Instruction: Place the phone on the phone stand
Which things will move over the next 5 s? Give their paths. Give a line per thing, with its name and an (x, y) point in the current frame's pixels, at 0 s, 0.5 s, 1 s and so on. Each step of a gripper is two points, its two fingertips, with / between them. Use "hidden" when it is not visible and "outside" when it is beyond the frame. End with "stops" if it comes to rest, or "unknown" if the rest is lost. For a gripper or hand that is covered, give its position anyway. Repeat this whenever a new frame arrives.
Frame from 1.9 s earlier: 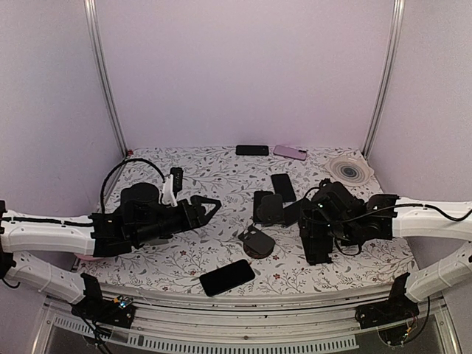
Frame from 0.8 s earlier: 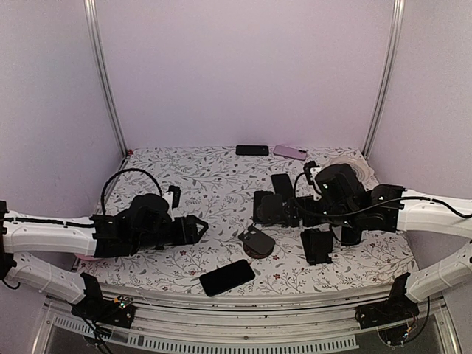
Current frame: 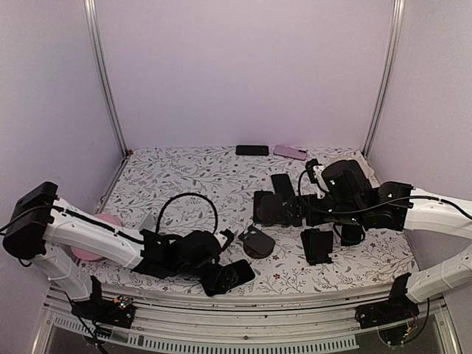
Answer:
black smartphone: (227, 277) (227, 277) (224, 275) (216, 268) (213, 264) (213, 264) (213, 264) (213, 264) (213, 263) (211, 257) (210, 249)
robot's left gripper: (213, 264)/(237, 279) (216, 266)/(240, 285) (219, 262)/(243, 280) (206, 245)/(230, 255) (203, 227)/(228, 236) (202, 228)/(228, 235) (197, 243)/(226, 247) (199, 260)/(229, 263) (202, 259)/(224, 261) (201, 251)/(223, 254) (198, 243)/(219, 246)
robot's right gripper: (284, 209)/(312, 205) (285, 208)/(313, 204) (285, 211)/(313, 207) (274, 210)/(301, 205) (264, 185)/(292, 180) (261, 181)/(288, 175) (262, 181)/(289, 174) (263, 183)/(289, 175) (257, 185)/(282, 177) (244, 193)/(267, 187) (233, 194)/(255, 191)

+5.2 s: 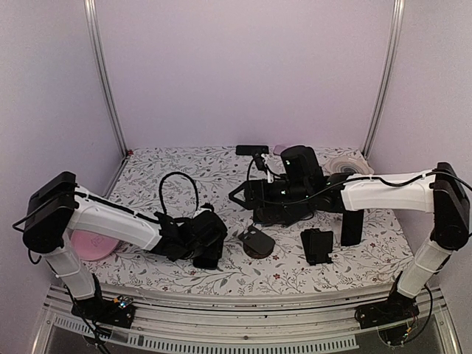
black smartphone: (209, 246) (211, 239) (216, 229) (220, 217) (223, 213) (228, 210) (235, 204) (242, 200) (246, 205) (248, 206) (249, 203)
robot's left gripper: (199, 239)/(220, 243) (201, 232)/(222, 236) (206, 221)/(227, 226) (211, 206)/(233, 214) (215, 204)/(236, 213) (212, 206)/(239, 217) (204, 204)/(221, 210) (220, 210)/(223, 217) (235, 213)/(233, 222) (241, 220)/(240, 225) (244, 223)/(244, 224)
robot's right gripper: (230, 196)/(251, 194) (227, 196)/(248, 195) (228, 197)/(246, 197) (225, 201)/(236, 203) (228, 199)/(229, 199) (232, 199)/(233, 199) (242, 188)/(243, 188) (248, 185)/(248, 185) (251, 192)/(251, 191) (253, 193)/(253, 192) (255, 195)/(254, 188)

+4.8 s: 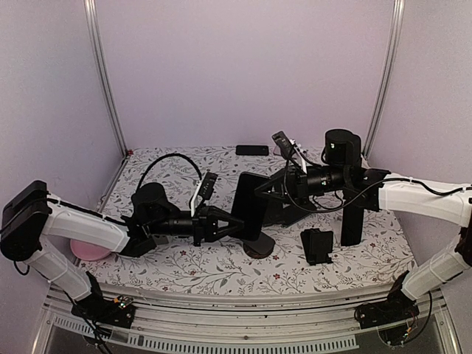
black smartphone: (249, 206) (249, 199) (248, 192) (255, 200) (269, 198) (272, 199) (274, 200) (276, 201) (281, 203) (285, 205) (303, 210)
robot's left gripper: (244, 223)/(244, 224) (243, 220)/(244, 221) (243, 207)/(244, 208) (247, 215)/(249, 216) (263, 213)/(265, 214) (266, 214)/(269, 215) (268, 213)/(270, 214) (269, 212)/(271, 214) (271, 213)/(273, 214) (266, 203)/(287, 213) (245, 192)/(271, 198)
robot's right gripper: (255, 193)/(255, 192) (253, 192)/(255, 181) (262, 164)/(274, 160) (277, 171)/(292, 177) (278, 170)/(294, 176) (270, 176)/(287, 182) (269, 175)/(287, 182) (268, 179)/(289, 186) (269, 180)/(285, 185) (274, 185)/(292, 189) (291, 190)/(313, 191)

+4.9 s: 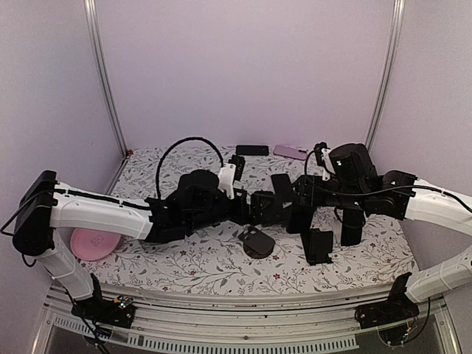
black smartphone: (302, 209) (315, 225) (320, 229) (319, 225) (310, 214) (288, 198) (279, 194) (278, 191) (277, 189) (277, 188) (275, 185)
robot's left gripper: (246, 193)/(272, 200) (237, 185)/(264, 189) (235, 188)/(261, 192) (235, 188)/(261, 192) (241, 191)/(266, 199) (253, 197)/(273, 213) (261, 200)/(274, 215) (263, 199)/(270, 205) (266, 200)/(268, 201) stops
robot's right gripper: (290, 188)/(312, 190) (307, 209)/(329, 208) (307, 216)/(330, 215) (309, 220)/(332, 219) (299, 187)/(320, 191) (287, 164)/(300, 177) (288, 166)/(292, 184) (288, 160)/(289, 179) (288, 160)/(288, 180) (285, 161)/(286, 181) (284, 160)/(285, 184)

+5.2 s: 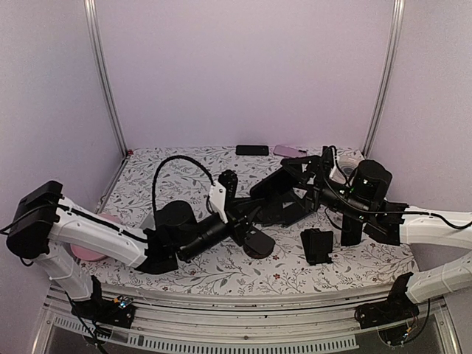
black smartphone: (274, 184) (265, 184) (267, 195) (267, 217) (268, 221) (268, 221) (269, 222) (269, 221) (271, 219) (278, 210) (309, 214)
robot's left gripper: (261, 198)/(262, 199) (244, 191)/(245, 192) (247, 198)/(247, 199) (248, 219)/(249, 219) (250, 222)/(251, 222) (255, 226)/(256, 227) (256, 228)/(256, 228) (256, 228)/(257, 228) (257, 212)/(263, 214) (241, 190)/(255, 190) (221, 177)/(237, 176)
robot's right gripper: (282, 162)/(284, 185) (286, 165)/(302, 173) (266, 200)/(289, 177) (258, 244)/(276, 209) (259, 242)/(277, 207) (256, 240)/(271, 208) (257, 239)/(270, 212) (257, 239)/(270, 212) (258, 234)/(272, 209) (269, 223)/(287, 202) (297, 207)/(321, 199)

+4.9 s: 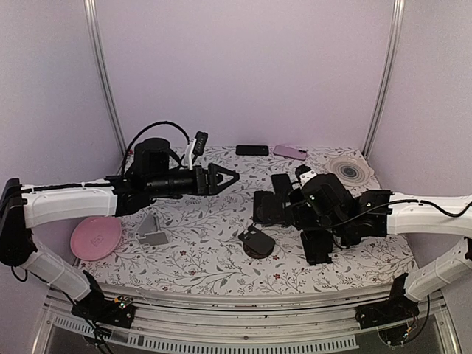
black smartphone: (305, 212) (322, 222) (324, 230) (324, 232) stops
robot's right gripper: (292, 208)/(316, 198) (312, 214)/(335, 214) (313, 217)/(336, 220) (313, 220)/(335, 223) (312, 223)/(334, 226) (310, 224)/(333, 224) (309, 224)/(332, 223) (309, 227)/(331, 225) (309, 227)/(332, 226) (308, 225)/(335, 224) (307, 220)/(336, 220)

